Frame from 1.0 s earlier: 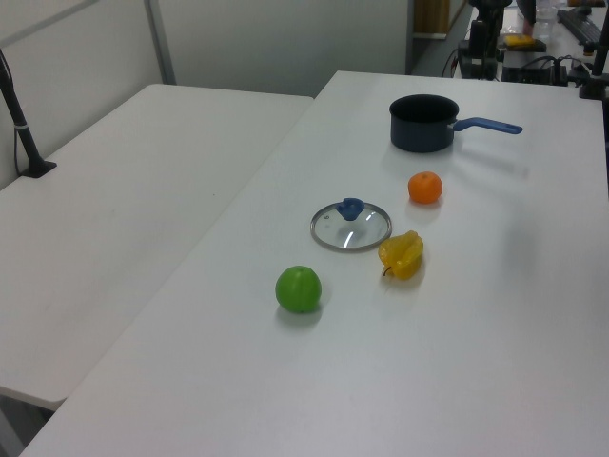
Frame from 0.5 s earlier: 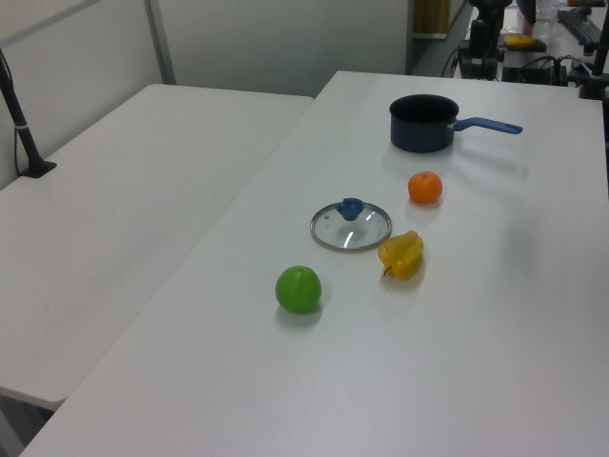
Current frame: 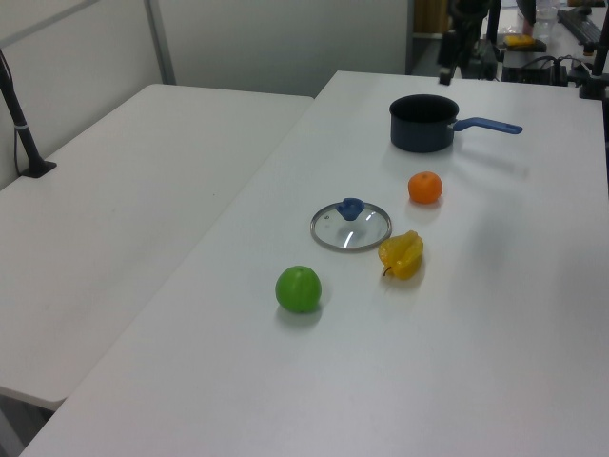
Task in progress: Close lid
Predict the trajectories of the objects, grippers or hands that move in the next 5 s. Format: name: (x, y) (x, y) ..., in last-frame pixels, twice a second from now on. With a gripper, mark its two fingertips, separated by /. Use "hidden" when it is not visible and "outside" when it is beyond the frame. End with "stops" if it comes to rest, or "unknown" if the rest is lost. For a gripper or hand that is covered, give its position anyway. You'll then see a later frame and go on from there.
glass lid with blue knob: (351, 226) (351, 226) (351, 226) (352, 225) (352, 221) (349, 208) (363, 156) (393, 105) (423, 88) (432, 96) (428, 100)
gripper: (460, 69)/(444, 86) (401, 133)/(376, 148) (378, 181)/(353, 198) (368, 201)/(342, 218) (361, 204)/(343, 217) (358, 199)/(340, 211) (372, 136)/(351, 145) (404, 82)/(385, 92) (435, 71)/(417, 79) (444, 82)/(426, 89) (439, 85)/(420, 91)

